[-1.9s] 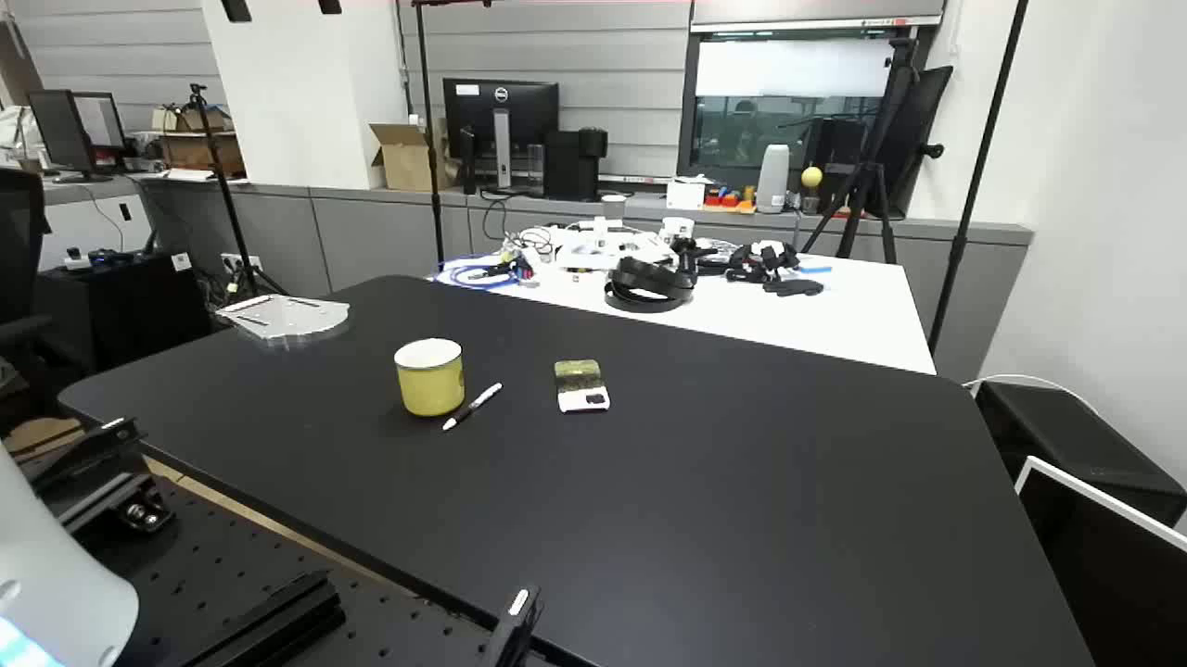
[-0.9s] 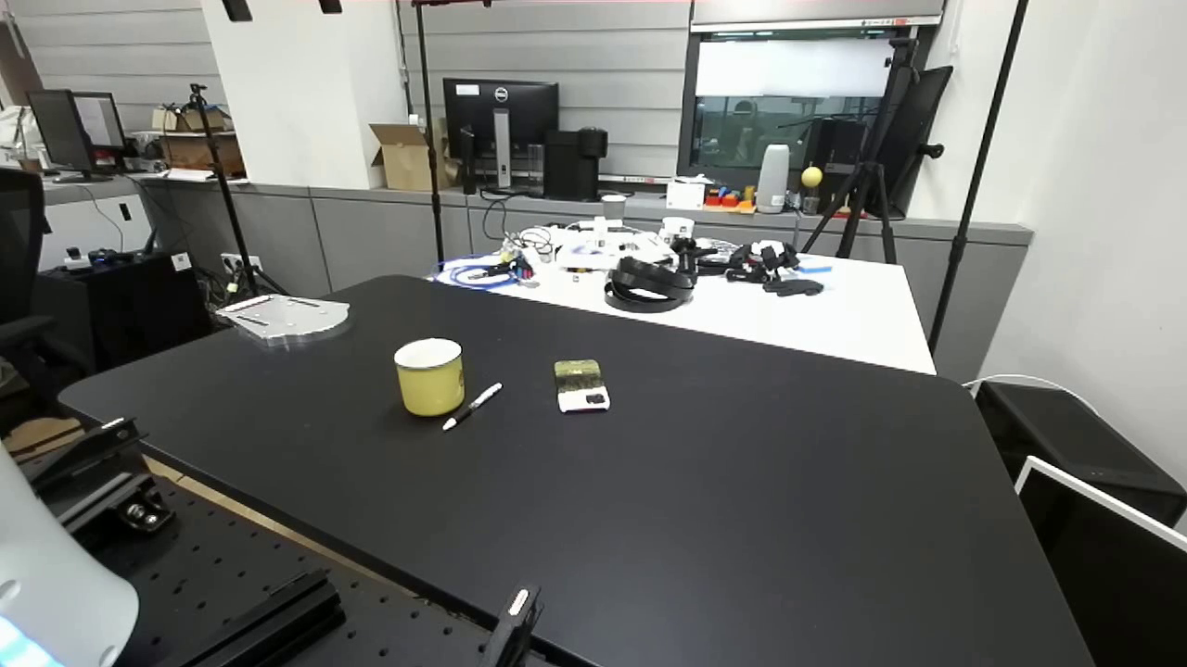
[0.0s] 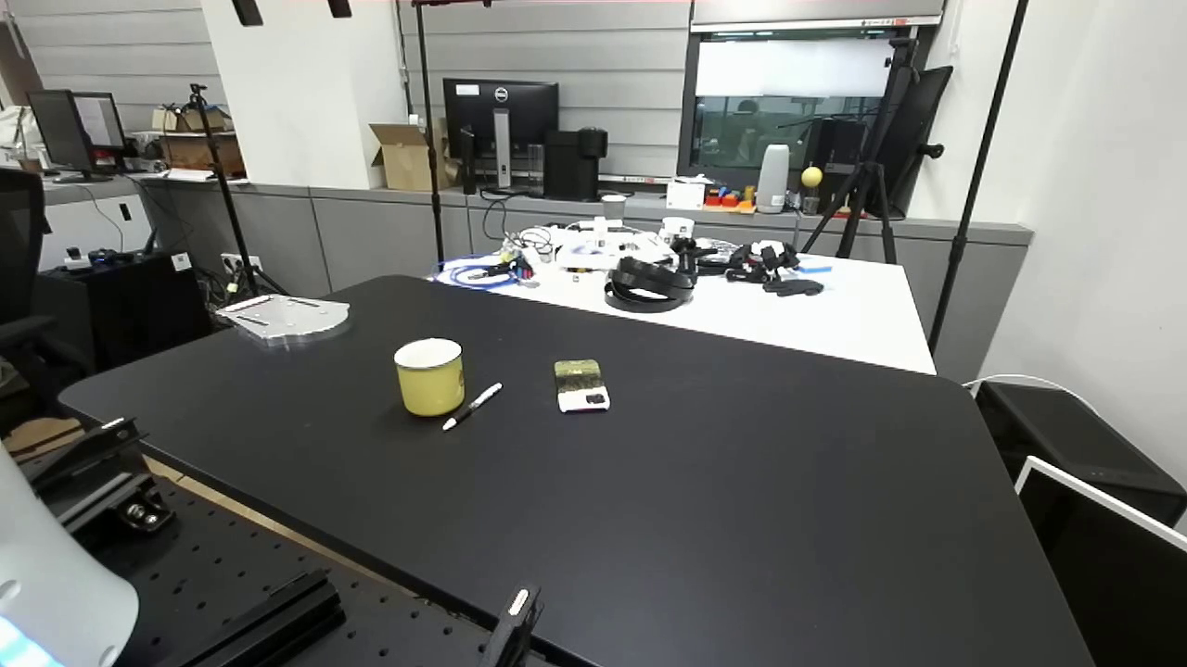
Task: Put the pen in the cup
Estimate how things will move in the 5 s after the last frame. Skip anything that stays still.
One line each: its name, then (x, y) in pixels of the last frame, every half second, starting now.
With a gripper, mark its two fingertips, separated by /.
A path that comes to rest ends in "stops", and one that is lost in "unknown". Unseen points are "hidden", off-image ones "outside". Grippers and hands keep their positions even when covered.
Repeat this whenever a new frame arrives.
gripper: (340, 13)/(256, 19) (419, 45)/(339, 49) (509, 100)/(436, 107) (561, 178)/(495, 182) (589, 235)/(532, 235) (565, 280)/(513, 277) (543, 322)/(493, 318) (535, 351)/(486, 344) stops

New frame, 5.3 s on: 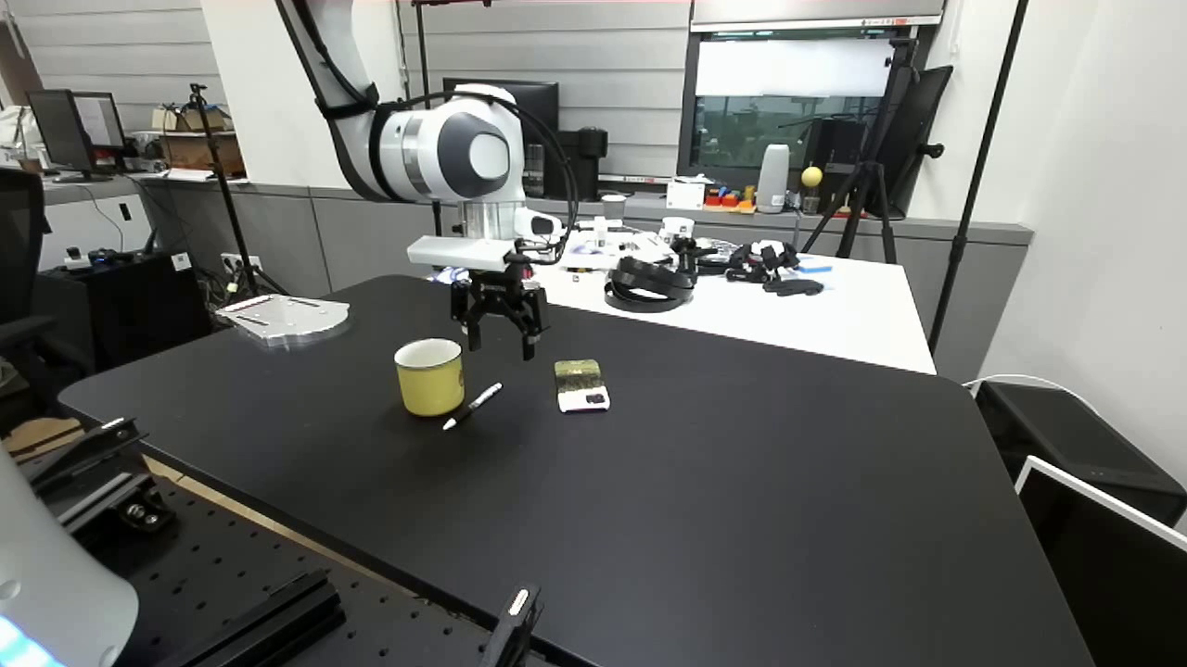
black and white pen: (473, 406) (473, 406) (473, 406) (473, 406) (473, 406) (475, 406) (482, 407) (489, 408) (473, 382) (455, 354) (430, 325)
gripper: (528, 356)/(480, 348) (531, 354)/(483, 347) (534, 365)/(486, 357) (530, 378)/(483, 370) (522, 392)/(476, 382) (511, 399)/(487, 394) (509, 396)/(502, 395) (513, 397)/(507, 395) (522, 375)/(516, 373) (492, 354)/(486, 353) (460, 337)/(453, 336)

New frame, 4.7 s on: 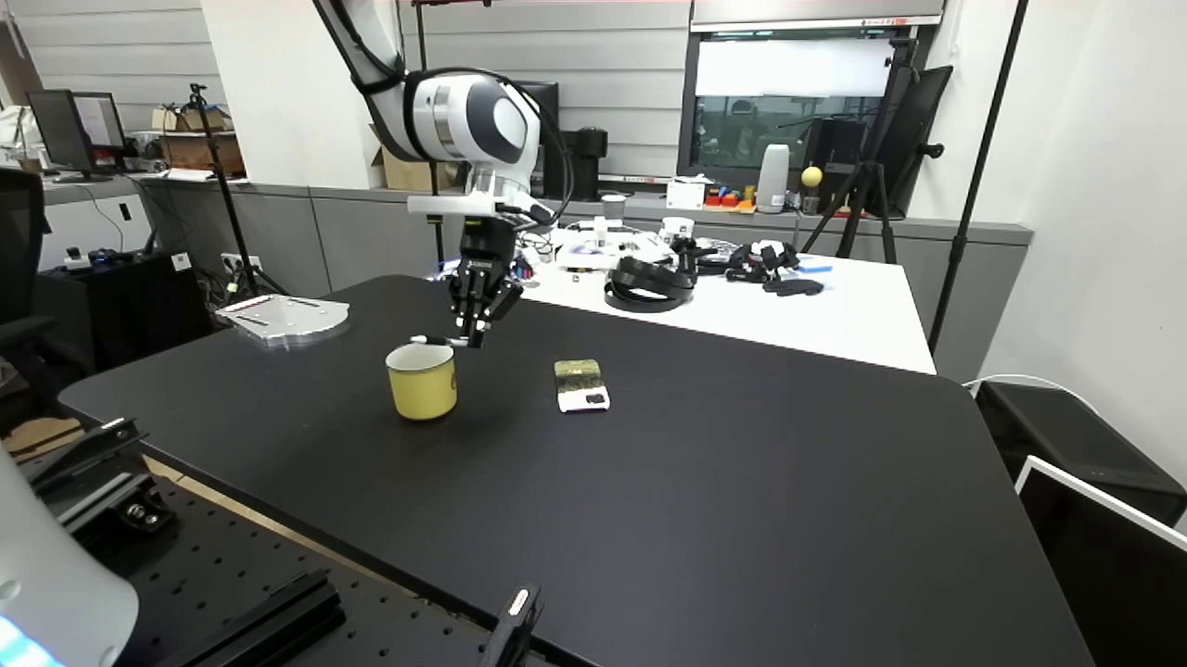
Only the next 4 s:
black and white pen: (447, 341) (416, 312) (391, 302) (390, 307) (396, 319) (405, 334) (411, 348) (414, 360) (417, 372)
gripper: (476, 347)/(470, 346) (446, 327)/(438, 326) (421, 322)/(414, 321) (414, 326)/(408, 323) (421, 340)/(416, 337) (428, 355)/(423, 352) (437, 359)/(422, 350) (448, 351)/(416, 332) (447, 328)/(411, 306)

